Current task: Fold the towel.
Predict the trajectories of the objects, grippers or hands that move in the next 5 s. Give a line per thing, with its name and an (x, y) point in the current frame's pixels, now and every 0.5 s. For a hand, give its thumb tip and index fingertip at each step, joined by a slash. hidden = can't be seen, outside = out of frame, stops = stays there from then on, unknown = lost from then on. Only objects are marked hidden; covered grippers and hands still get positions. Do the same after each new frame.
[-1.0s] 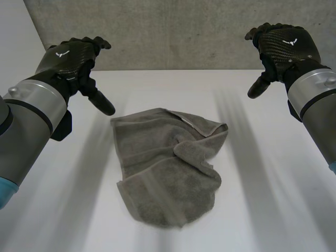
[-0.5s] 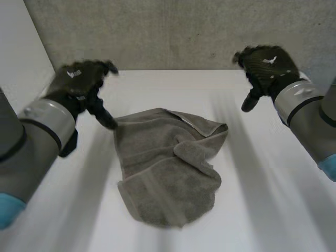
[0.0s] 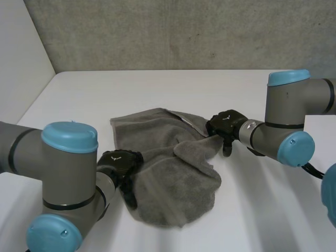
gray towel: (167, 163) (168, 158) (176, 24) (172, 132) (170, 130) (169, 130) (169, 130) (169, 130) (169, 129) (169, 128) (168, 126)
left robot hand: (133, 206)/(140, 169) (137, 164)/(142, 151) outside (89, 152)/(93, 136) (71, 145)/(74, 130) (64, 144)/(66, 129) (65, 146)/(67, 131) stops
right robot hand: (227, 154)/(211, 133) (224, 133)/(214, 124) outside (234, 180)/(217, 162) (257, 170)/(241, 144) (263, 170)/(248, 141) (261, 168)/(248, 140) (261, 162)/(250, 139) (262, 156)/(252, 140) (262, 155)/(253, 143) (270, 140)/(261, 127)

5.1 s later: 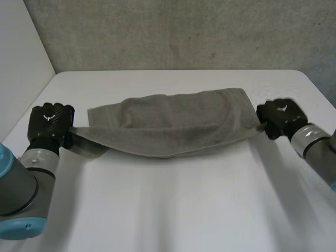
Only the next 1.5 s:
gray towel: (168, 125) (190, 138) (192, 153) (195, 143)
left robot hand: (67, 146)/(70, 130) (68, 148)/(78, 127) (85, 149)/(94, 134) (103, 125)/(109, 114)
right robot hand: (272, 137)/(263, 123) (326, 141)/(310, 124) (304, 146)/(288, 135) (287, 126)/(278, 117)

